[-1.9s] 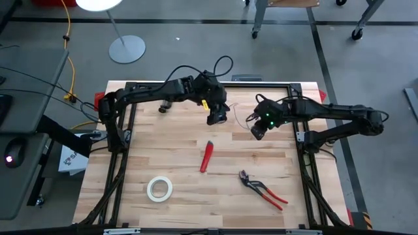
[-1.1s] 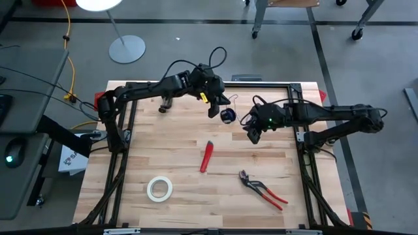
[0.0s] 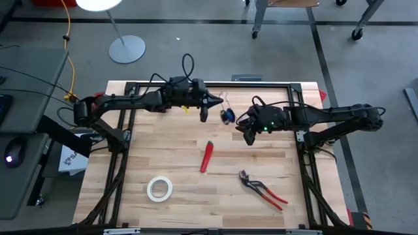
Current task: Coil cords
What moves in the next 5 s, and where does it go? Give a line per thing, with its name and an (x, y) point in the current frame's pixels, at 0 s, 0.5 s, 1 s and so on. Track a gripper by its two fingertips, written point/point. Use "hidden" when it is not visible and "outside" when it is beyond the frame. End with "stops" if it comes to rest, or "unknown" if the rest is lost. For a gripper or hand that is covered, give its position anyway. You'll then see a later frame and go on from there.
black spool of blue wire: (227, 116) (224, 116) (221, 110) (222, 109) (223, 108) (223, 105) (221, 103) (231, 96) (239, 89) (240, 88) (242, 89)
thin blue wire: (227, 104) (225, 102) (224, 104) (225, 105) (225, 106) (225, 106) (223, 105) (226, 109) (226, 111) (227, 114) (226, 115)
robot's left gripper: (222, 101)/(222, 101) (224, 104)/(224, 104) (225, 100)/(225, 100) (225, 97)/(225, 97) (225, 94)/(225, 94) (226, 92)/(226, 92) (223, 88)/(223, 88) (215, 89)/(215, 89) (214, 106)/(214, 106) (215, 122)/(215, 123) (213, 125)/(212, 130)
robot's right gripper: (235, 127)/(238, 123) (227, 120)/(230, 115) (226, 116)/(229, 112) (226, 111)/(228, 107) (225, 110)/(228, 106) (224, 108)/(227, 105) (223, 109)/(223, 109) (234, 103)/(234, 103) (242, 95)/(242, 95) stops

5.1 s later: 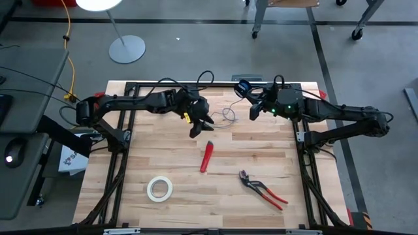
black spool of blue wire: (243, 89) (246, 91) (234, 86) (231, 81) (230, 81) (230, 81) (230, 80) (225, 88) (212, 114) (204, 139) (212, 128)
thin blue wire: (226, 116) (225, 116) (224, 114) (224, 114) (224, 115) (224, 115) (224, 116) (223, 116) (222, 118) (219, 115) (203, 96)
red utility knife: (207, 157) (207, 157) (207, 157) (207, 157) (207, 157) (207, 157) (207, 157) (207, 157) (207, 161) (206, 167) (206, 167)
robot's left gripper: (212, 123)/(212, 129) (213, 102)/(214, 110) (218, 94)/(219, 101) (221, 91)/(223, 98) (228, 95)/(231, 102) (225, 94)/(228, 103) (228, 91)/(231, 99) (229, 98)/(229, 98) (216, 118)/(216, 118) (216, 106)/(216, 106) (208, 52)/(208, 52)
robot's right gripper: (245, 95)/(245, 95) (246, 96)/(246, 96) (234, 90)/(234, 90) (232, 86)/(232, 86) (231, 86)/(231, 86) (231, 85)/(231, 85) (231, 85)/(231, 85) (231, 85)/(231, 85) (233, 94)/(234, 94) (237, 103)/(241, 101) (241, 123)/(244, 119)

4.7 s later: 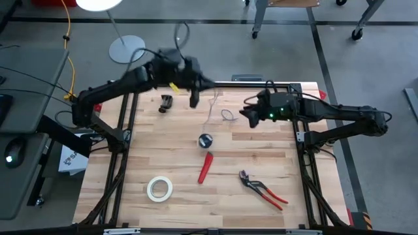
black spool of blue wire: (206, 140) (216, 120) (220, 106) (207, 113) (202, 116) (202, 116) (202, 116) (202, 116) (202, 116) (201, 116) (208, 118)
thin blue wire: (217, 111) (194, 86) (177, 64) (174, 65) (169, 76) (179, 82) (188, 87) (192, 87) (193, 94) (194, 99) (196, 103)
robot's left gripper: (217, 85)/(217, 85) (197, 36)/(197, 36) (164, 7)/(164, 7) (142, 5)/(142, 5) (160, 27)/(160, 27) (179, 45)/(179, 45) (179, 47)/(179, 47) (182, 45)/(182, 45) (183, 47)/(183, 47) (185, 48)/(185, 48) (194, 53)/(194, 53)
robot's right gripper: (239, 112)/(243, 109) (242, 126)/(245, 122) (242, 123)/(246, 118) (222, 119)/(226, 117) (208, 119)/(212, 121) (200, 113)/(205, 114) (203, 107)/(208, 107) (204, 111)/(208, 111) (204, 112)/(208, 112) (203, 115)/(207, 114) (206, 115)/(210, 115)

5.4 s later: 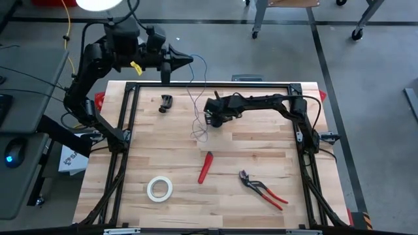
black spool of blue wire: (216, 121) (233, 124) (250, 132) stops
thin blue wire: (198, 106) (202, 116) (213, 124) (214, 132) stops
robot's left gripper: (192, 59)/(192, 59) (202, 77)/(202, 77) (207, 90)/(207, 90) (196, 117)/(196, 117) (195, 115)/(197, 120) (201, 106)/(204, 112) (206, 108)/(209, 114) (206, 109)/(209, 115) (205, 109)/(208, 115) (205, 109)/(208, 115) (209, 113)/(211, 120)
robot's right gripper: (219, 120)/(224, 119) (236, 123)/(240, 121) (251, 130)/(256, 129) (255, 128)/(259, 127) (255, 128)/(259, 127) (254, 130)/(258, 128) (258, 133)/(262, 131) (263, 134)/(267, 133) (265, 141)/(269, 139) (266, 138)/(270, 137) (259, 133)/(263, 132)

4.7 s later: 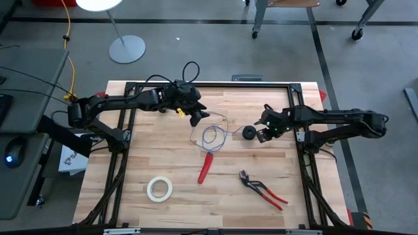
black spool of blue wire: (249, 133) (249, 133) (249, 133) (249, 133) (249, 133) (248, 133) (244, 134) (246, 129) (249, 123) (252, 115) (249, 102)
robot's left gripper: (205, 109)/(208, 115) (214, 117)/(217, 124) (233, 125)/(235, 132) (236, 133)/(238, 139) (239, 132)/(241, 139) (237, 133)/(239, 140) (236, 132)/(239, 139) (236, 132)/(238, 139) (232, 119)/(233, 127) (223, 90)/(224, 99) (218, 75)/(220, 85)
robot's right gripper: (263, 137)/(267, 136) (256, 128)/(260, 127) (254, 130)/(257, 129) (254, 128)/(257, 126) (253, 129)/(256, 128) (250, 131)/(253, 131) (249, 133)/(249, 133) (246, 132)/(246, 132) (252, 128)/(252, 128) (257, 113)/(257, 113) (256, 101)/(256, 101)

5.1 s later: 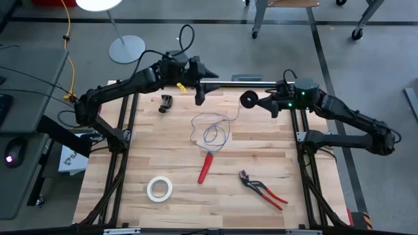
black spool of blue wire: (249, 99) (241, 97) (238, 96) (238, 95) (238, 94) (238, 93) (238, 97) (229, 108) (224, 109) (224, 108) (227, 107)
robot's left gripper: (218, 78)/(219, 88) (217, 94)/(216, 103) (226, 93)/(225, 100) (227, 91)/(226, 99) (227, 90)/(227, 98) (228, 92)/(227, 100) (227, 95)/(227, 95) (227, 83)/(227, 83) (232, 90)/(232, 90) (222, 88)/(222, 91) (209, 74)/(210, 79)
robot's right gripper: (254, 102)/(254, 102) (245, 104)/(245, 104) (245, 99)/(245, 99) (245, 99)/(245, 99) (245, 98)/(245, 98) (246, 95)/(246, 95) (246, 97)/(246, 97) (239, 113)/(239, 113) (230, 112)/(230, 112) (231, 109)/(231, 109) (232, 104)/(232, 104)

